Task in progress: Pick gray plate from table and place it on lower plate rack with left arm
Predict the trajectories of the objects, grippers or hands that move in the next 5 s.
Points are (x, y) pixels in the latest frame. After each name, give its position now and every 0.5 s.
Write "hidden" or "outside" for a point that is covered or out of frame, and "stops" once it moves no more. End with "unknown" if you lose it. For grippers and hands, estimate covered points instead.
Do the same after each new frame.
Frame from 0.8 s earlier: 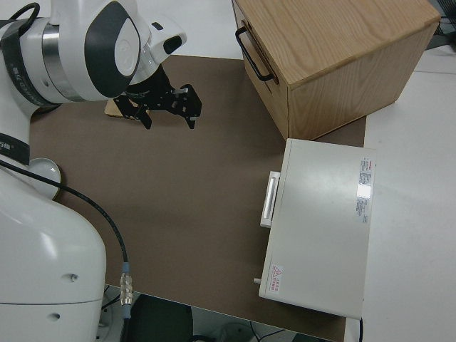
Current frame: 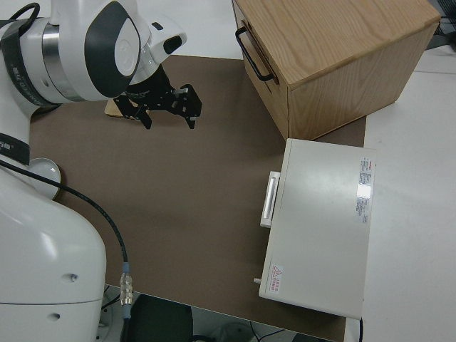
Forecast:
gray plate: (40, 180) (40, 180) (40, 180) (40, 180) (40, 180) (40, 180) (40, 178) (41, 177) (40, 173) (30, 160) hidden

